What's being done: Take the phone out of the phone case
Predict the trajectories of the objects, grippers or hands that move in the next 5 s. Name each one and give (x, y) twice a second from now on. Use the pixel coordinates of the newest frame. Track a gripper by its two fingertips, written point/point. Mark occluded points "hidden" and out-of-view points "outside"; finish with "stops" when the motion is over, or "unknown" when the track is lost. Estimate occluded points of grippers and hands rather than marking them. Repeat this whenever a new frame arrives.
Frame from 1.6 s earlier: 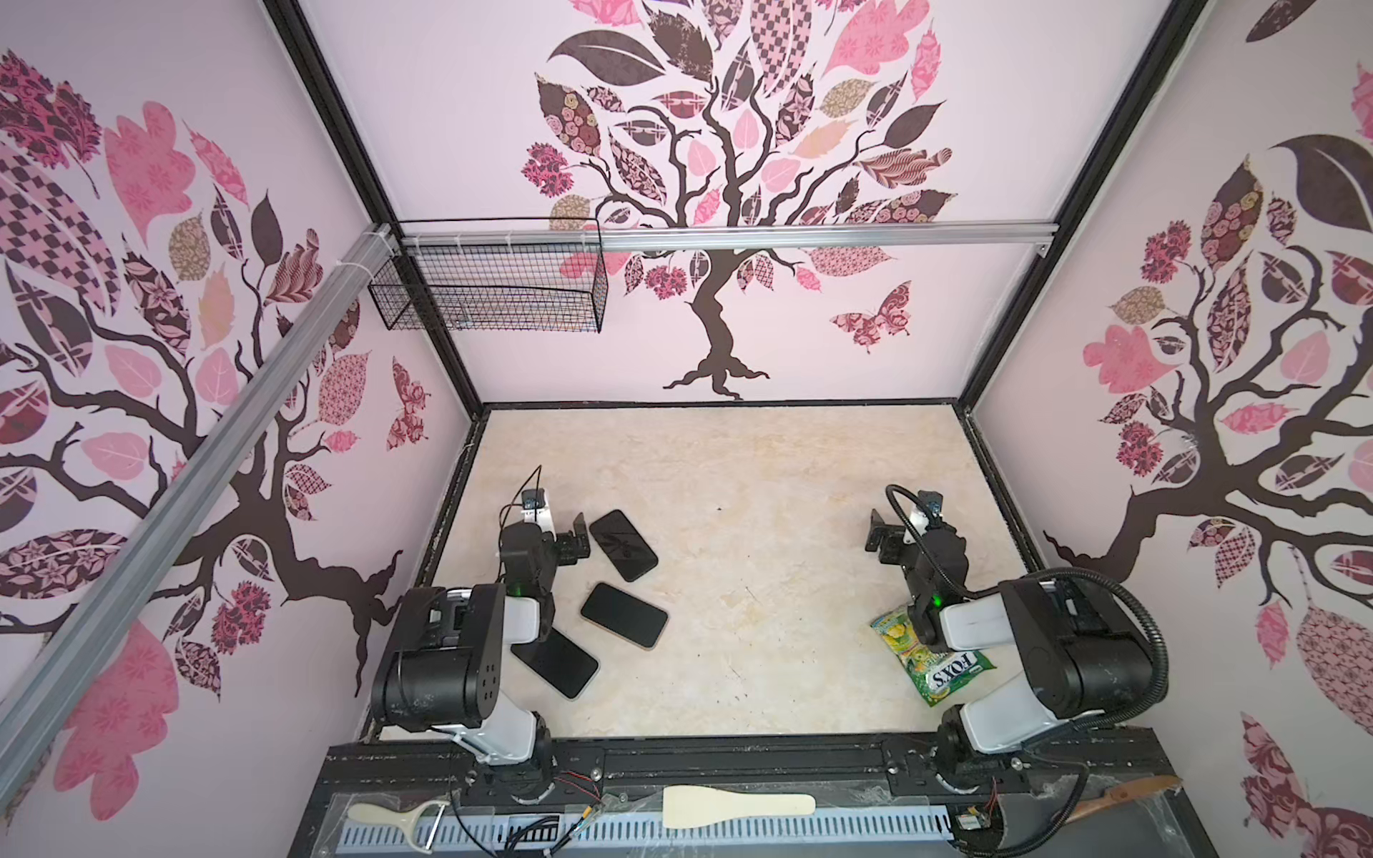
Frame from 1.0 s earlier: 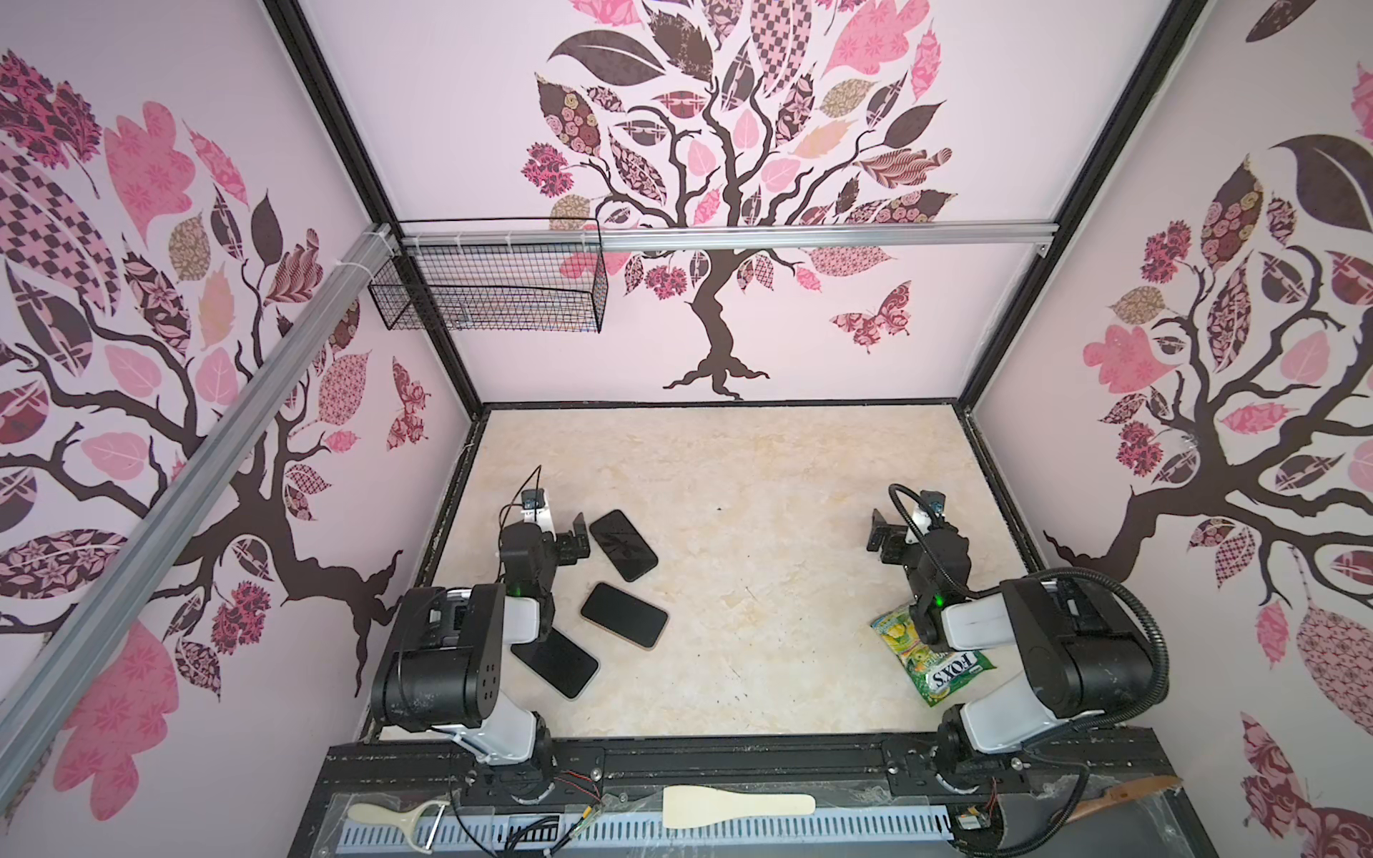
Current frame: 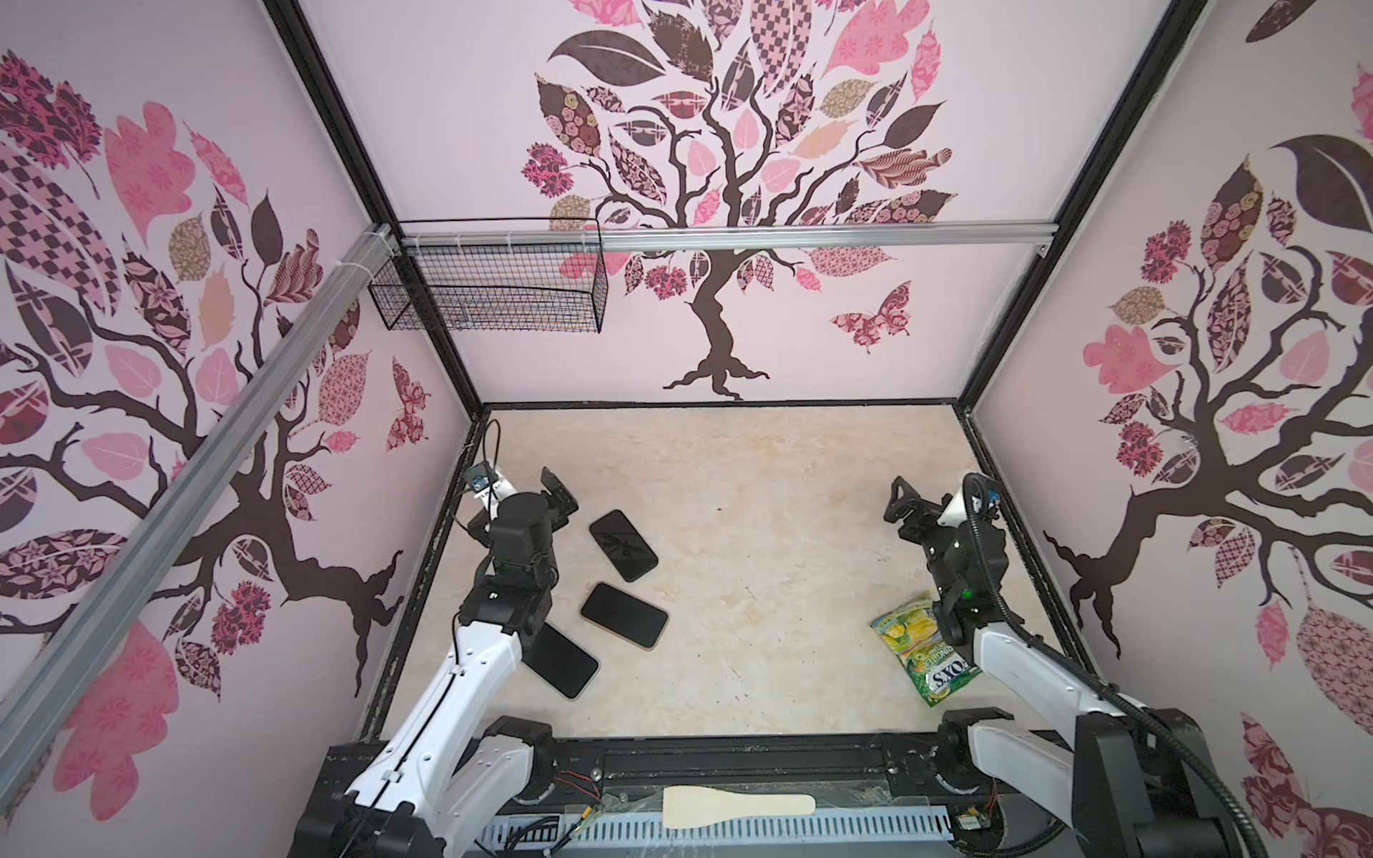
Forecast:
black smartphone: (624, 613) (624, 613) (624, 613) (624, 613) (624, 613) (624, 613) (625, 613) (626, 613) (631, 615) (668, 630) (738, 597)
pink phone case: (624, 613) (624, 613) (624, 613) (624, 613) (624, 613) (624, 613) (625, 613) (626, 613) (631, 615) (668, 630) (738, 597)
robot's left gripper: (495, 501)/(547, 471) (554, 545)/(606, 523) (543, 560)/(588, 529) (507, 565)/(535, 522) (509, 569)/(535, 526) (509, 571)/(536, 528) (509, 571)/(536, 528) (507, 576)/(536, 533) (504, 581)/(534, 537) (508, 577)/(542, 536) (581, 551)/(621, 526)
robot's right gripper: (899, 479)/(945, 496) (822, 494)/(854, 511) (691, 573)/(726, 555) (626, 618)/(656, 579) (605, 625)/(633, 581) (609, 631)/(636, 586) (611, 642)/(636, 595) (600, 632)/(625, 589) (601, 627)/(623, 592) (636, 635)/(661, 602) (711, 574)/(746, 575)

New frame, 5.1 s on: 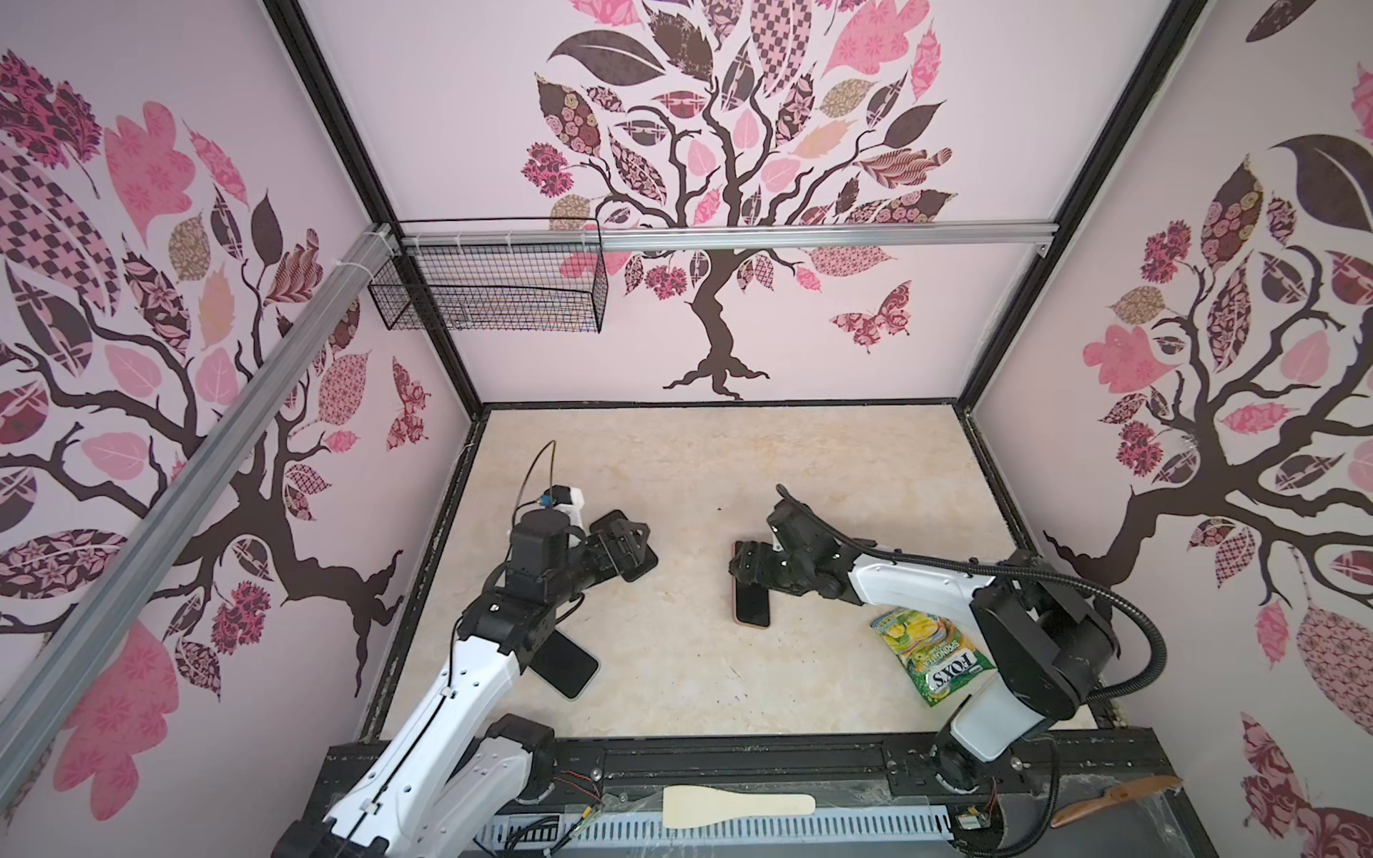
black smartphone: (753, 588) (761, 578) (765, 573) (763, 573) (759, 568) (744, 546) (732, 527) (736, 526) (745, 542) (749, 558) (749, 558)
pink phone case: (753, 588) (761, 578) (765, 573) (763, 573) (759, 568) (744, 546) (732, 527) (736, 526) (745, 541) (749, 556) (749, 556)
robot's left gripper: (605, 547)/(646, 529) (695, 563)/(733, 561) (726, 582)/(753, 584) (741, 574)/(755, 575) (747, 574)/(751, 575) (726, 554)/(730, 554) (723, 550)/(727, 550) (715, 536)/(718, 537) (712, 545)/(714, 549) (721, 567)/(722, 572) (722, 565)/(723, 570)
robot's right gripper: (730, 566)/(763, 575) (761, 543)/(782, 571) (764, 532)/(782, 562) (760, 534)/(777, 564) (761, 534)/(779, 564) (783, 501)/(818, 518) (764, 520)/(799, 495) (789, 502)/(801, 489) (799, 514)/(797, 495) (781, 535)/(775, 515) (776, 539)/(769, 523)

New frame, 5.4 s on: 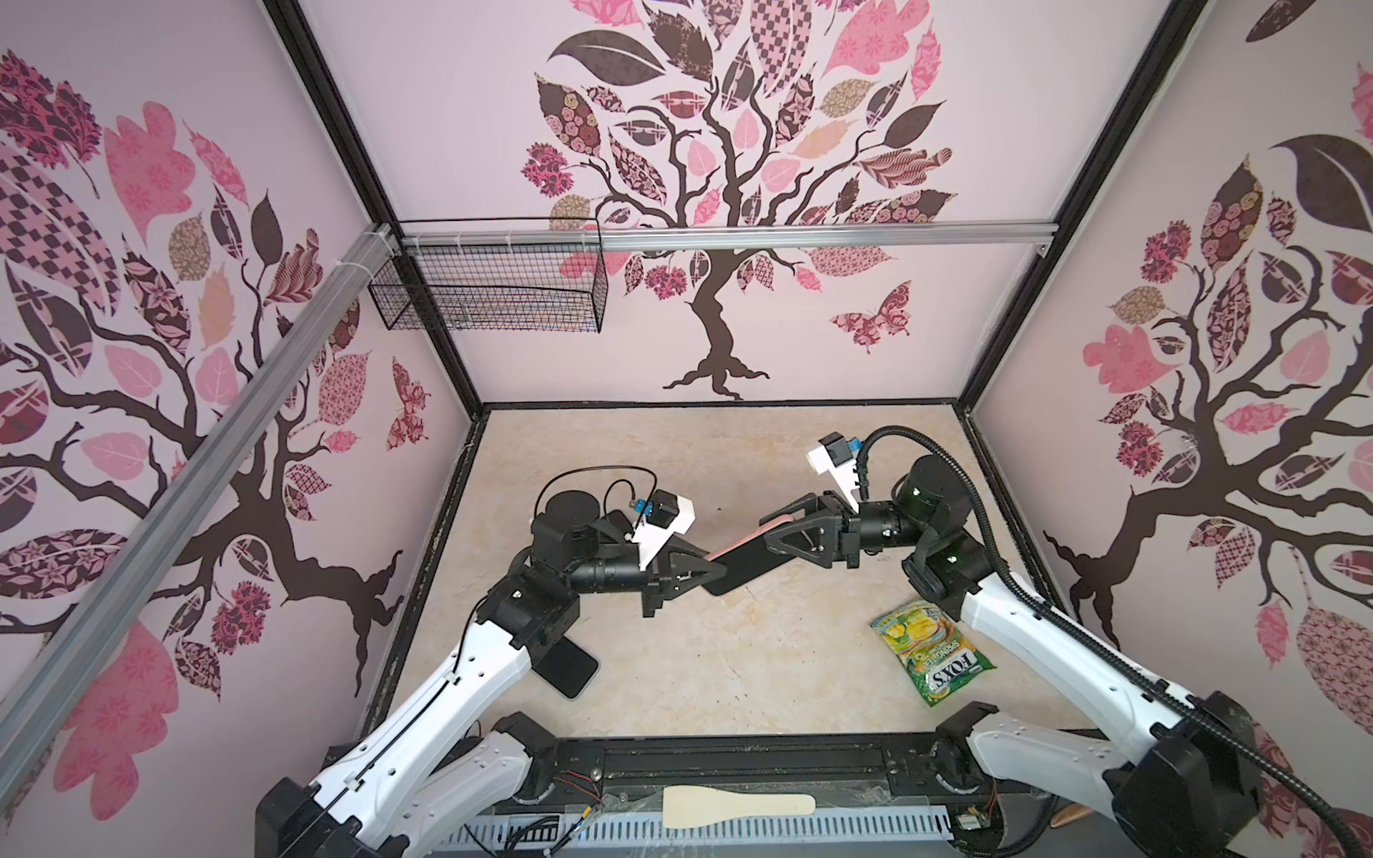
black smartphone: (749, 556) (749, 556) (750, 559) (752, 561) (753, 564) (748, 557) (742, 537) (751, 511) (755, 493) (762, 494) (766, 496)
pink phone case: (749, 553) (749, 553) (750, 556) (752, 559) (753, 562) (748, 555) (742, 535) (751, 511) (755, 493) (762, 494) (766, 496)
robot's left gripper: (723, 563)/(724, 569) (724, 564)/(725, 569) (723, 565)/(724, 571) (722, 568)/(723, 573) (720, 572)/(722, 577) (717, 572)/(719, 577) (713, 552)/(715, 557) (725, 528)/(728, 532) (732, 520)/(733, 524) stops
robot's right gripper: (766, 540)/(760, 527) (766, 537)/(759, 524) (766, 535)/(760, 525) (763, 535)/(757, 527) (758, 535)/(754, 530) (755, 533)/(752, 529) (779, 517)/(774, 495) (791, 531)/(786, 500) (763, 539)/(756, 515) (749, 542)/(745, 528) (747, 538)/(745, 530)

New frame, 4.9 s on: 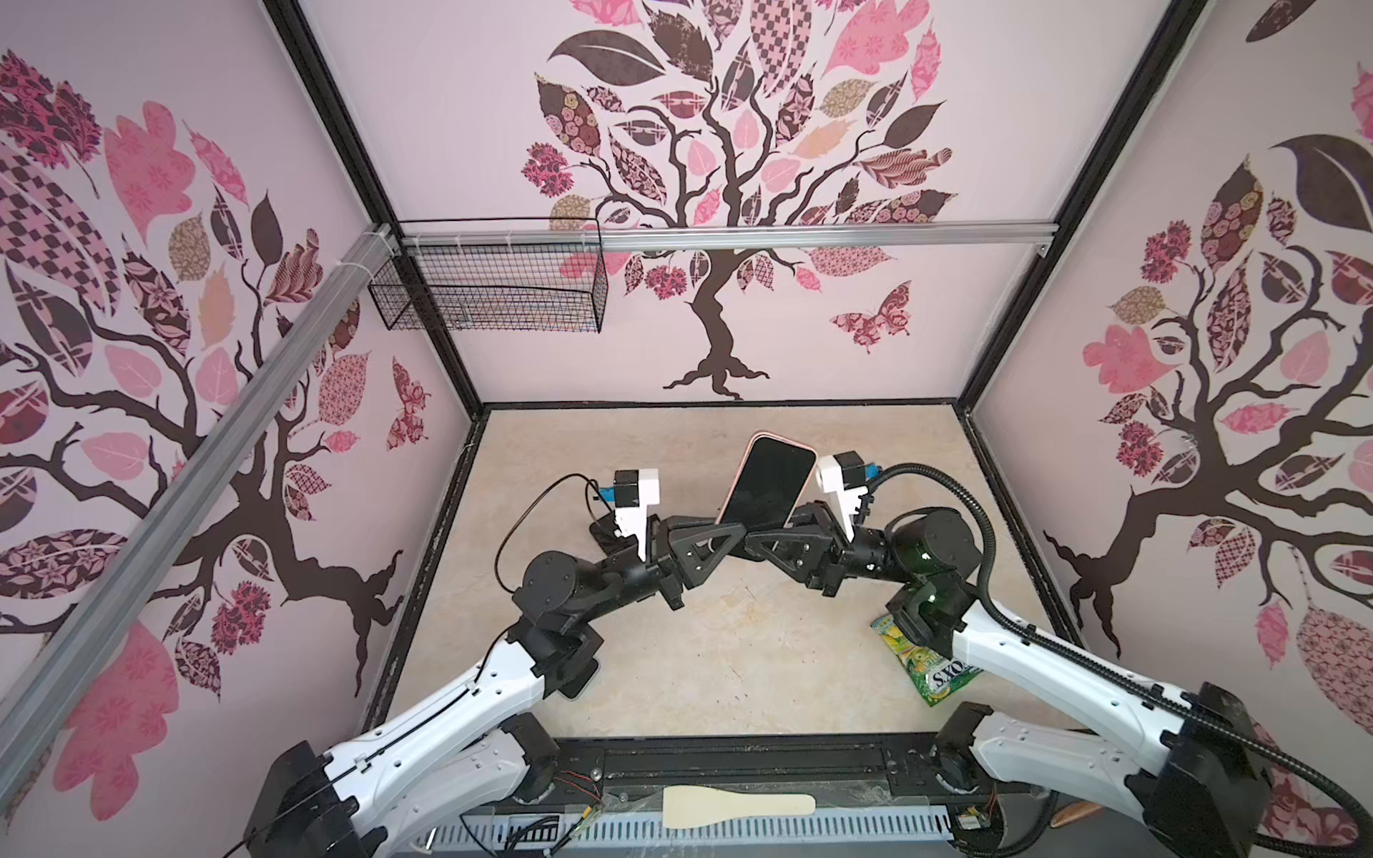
black smartphone: (766, 495) (766, 498) (773, 508) (775, 511) (779, 513) (781, 515) stops
pink phone case: (766, 495) (766, 498) (773, 508) (776, 509) stops
robot's left gripper: (741, 523)/(742, 527) (743, 525)/(744, 529) (729, 506)/(742, 537) (728, 508)/(741, 543) (740, 505)/(749, 533) (746, 500)/(755, 528) (747, 491)/(757, 519) stops
robot's right gripper: (747, 539)/(744, 530) (747, 539)/(746, 533) (755, 545)/(755, 539) (766, 535)/(769, 527) (775, 532)/(778, 524) (775, 535)/(778, 528) (774, 539)/(777, 532) (774, 539)/(777, 532) (775, 540)/(777, 532) (775, 539)/(778, 531) (772, 550)/(774, 542)

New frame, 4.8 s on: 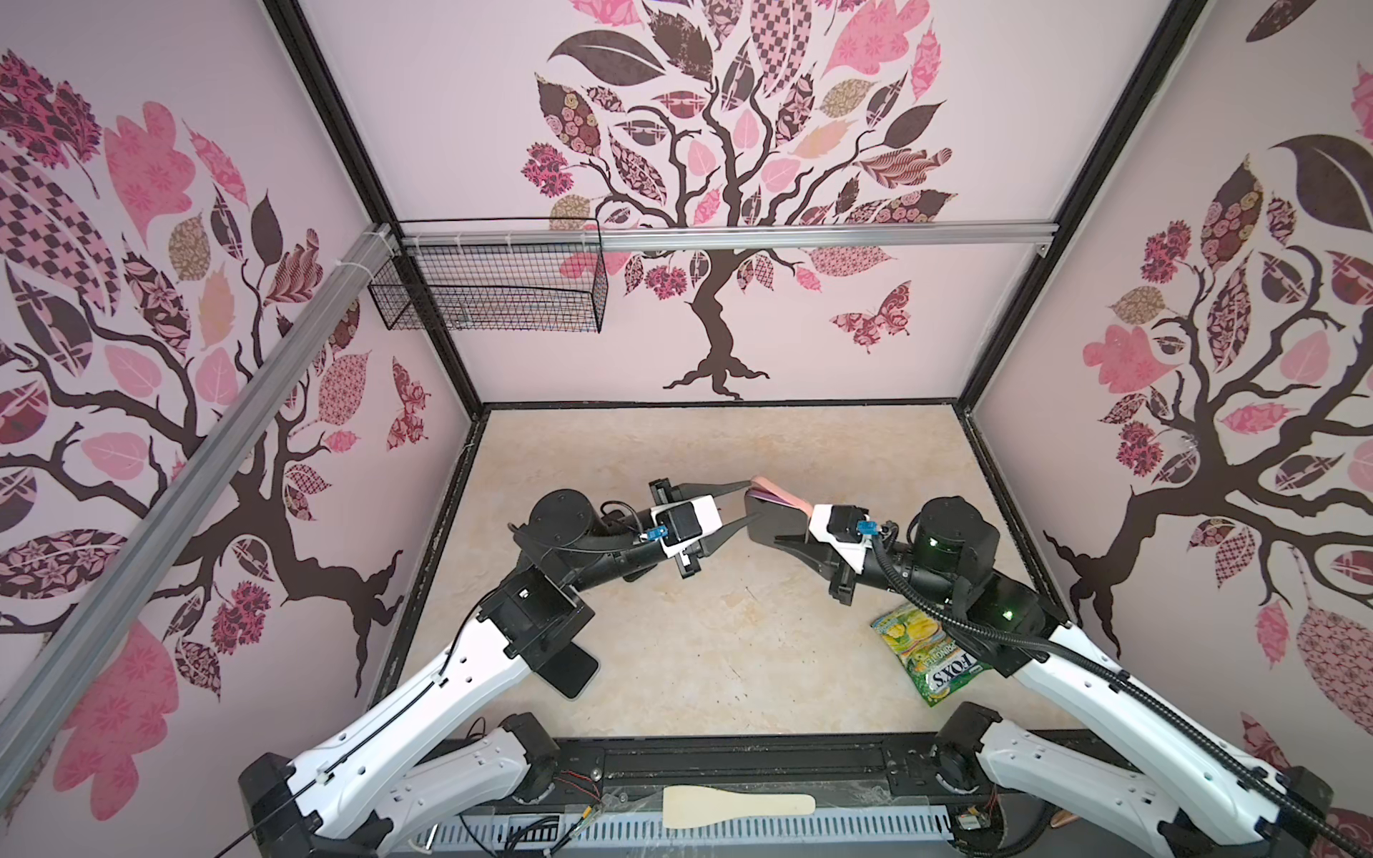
black smartphone: (779, 521) (775, 528) (779, 544) (784, 561) (780, 569) (748, 574) (730, 578) stops
pink phone case: (783, 515) (779, 519) (783, 536) (787, 552) (784, 561) (750, 567) (732, 574) stops
robot's left gripper: (752, 484)/(762, 512) (756, 491)/(765, 518) (772, 540)/(773, 569) (777, 554)/(776, 577) (774, 565)/(774, 571) (741, 569)/(742, 574) (737, 576)/(737, 581) stops
robot's right gripper: (773, 545)/(775, 537) (771, 551)/(773, 543) (772, 579)/(773, 570) (771, 582)/(771, 573) (775, 590)/(776, 572) (793, 587)/(801, 549) (763, 571)/(769, 543) (743, 576)/(749, 549) (745, 573)/(751, 549) (743, 569)/(747, 559) (745, 570)/(747, 564)

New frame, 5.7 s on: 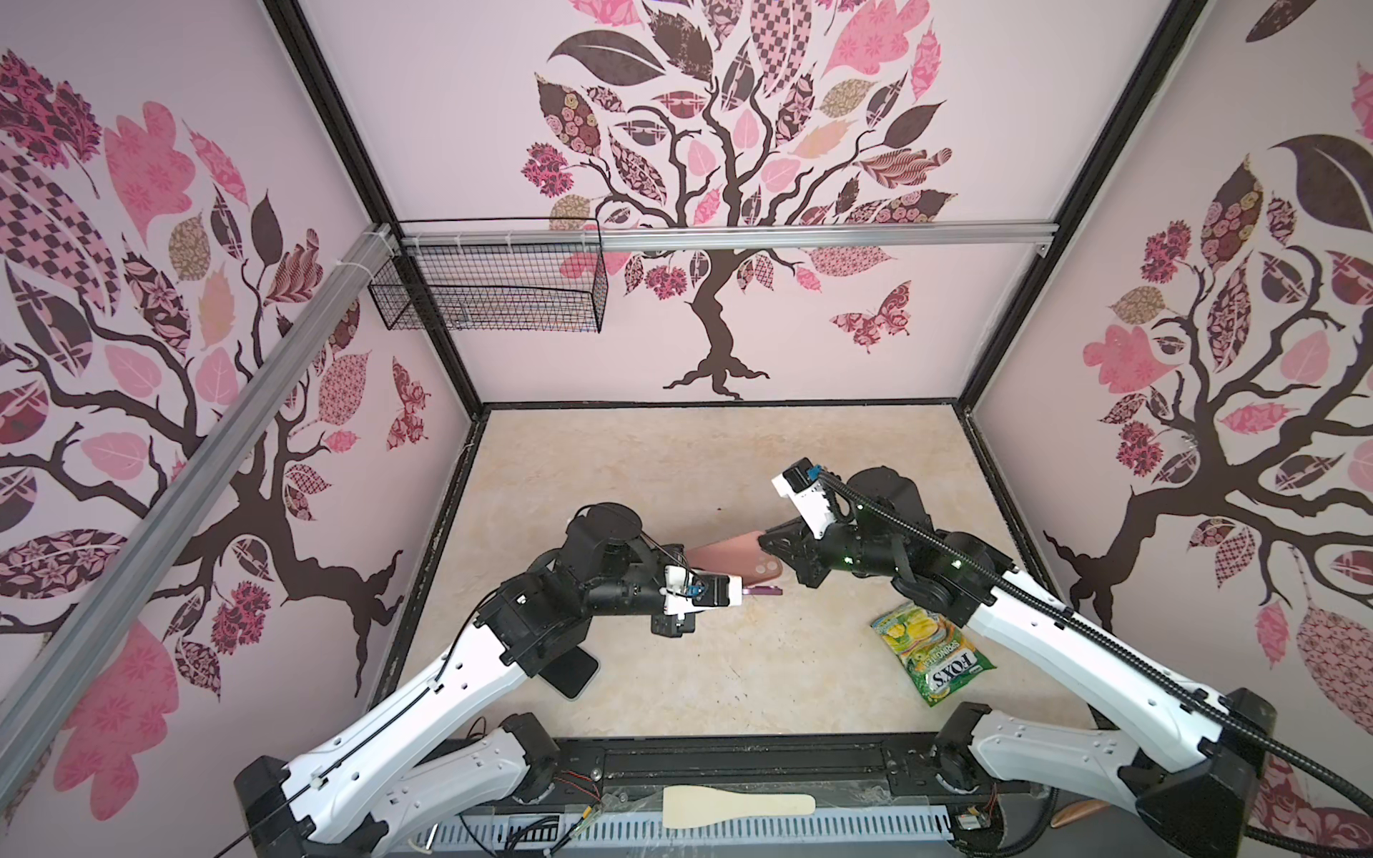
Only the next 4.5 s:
black smartphone: (732, 590) (729, 586) (733, 576) (741, 575) (768, 607) (785, 605) stops
pink phone case: (734, 562) (747, 541) (783, 558) (819, 574) (847, 581) (847, 592) stops
robot's left gripper: (739, 587)/(739, 592) (736, 583)/(737, 588) (742, 543)/(745, 545) (740, 551)/(742, 551) (764, 584)/(767, 584) (779, 583)/(781, 582) (789, 584)/(792, 582) (788, 585)/(795, 581) (781, 587)/(796, 578) (767, 591)/(786, 580)
robot's right gripper: (760, 541)/(763, 538) (781, 526)/(785, 524) (831, 535)/(836, 535) (851, 562)/(856, 562) (877, 564)/(882, 564) stops

